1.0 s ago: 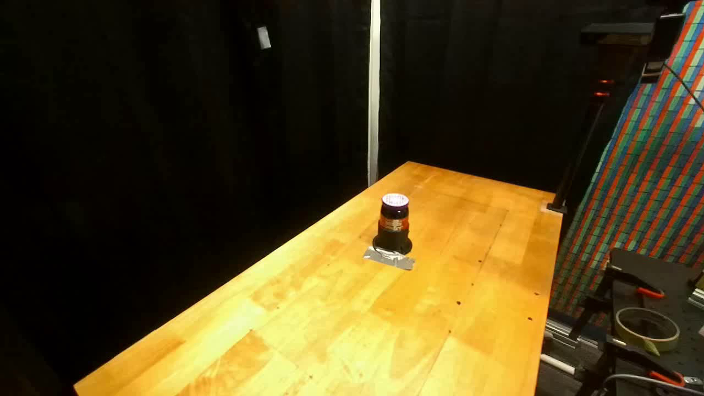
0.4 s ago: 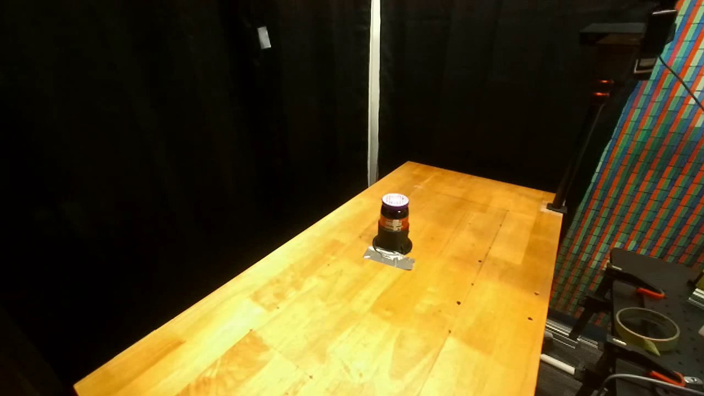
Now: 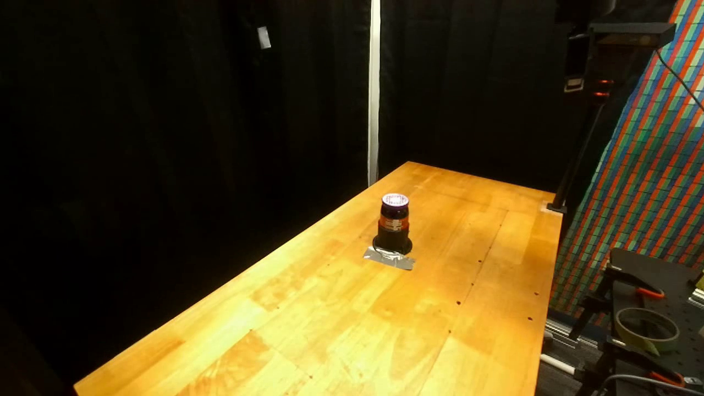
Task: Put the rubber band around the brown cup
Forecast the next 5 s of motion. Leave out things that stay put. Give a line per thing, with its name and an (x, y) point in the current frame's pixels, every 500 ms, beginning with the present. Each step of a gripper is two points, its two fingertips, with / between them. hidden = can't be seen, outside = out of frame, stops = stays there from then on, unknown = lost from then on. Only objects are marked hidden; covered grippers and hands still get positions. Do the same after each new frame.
thin rubber band: (575, 81) (482, 122) (408, 155) (390, 172) (390, 181) (392, 189) (394, 198) (401, 196) (407, 205) (407, 212) (405, 215)
gripper: (578, 75)/(576, 94) (488, 117)/(479, 135) (418, 150)/(402, 166) (398, 167)/(380, 184) (393, 187)/(375, 202) (400, 199)/(381, 215) (406, 197)/(387, 212) (413, 194)/(393, 207) (425, 204)/(406, 217) (428, 210)/(410, 224) (424, 215)/(406, 229)

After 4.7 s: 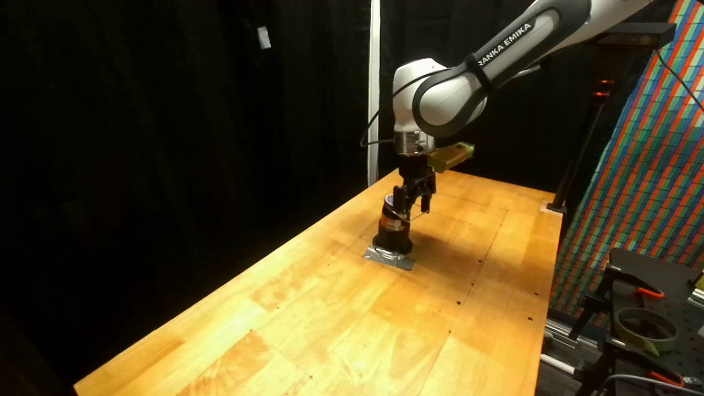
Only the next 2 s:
gripper: (425, 212)/(407, 225) (425, 217)/(408, 229) (427, 211)/(421, 215) (421, 211)/(420, 212) (414, 198)/(413, 199)

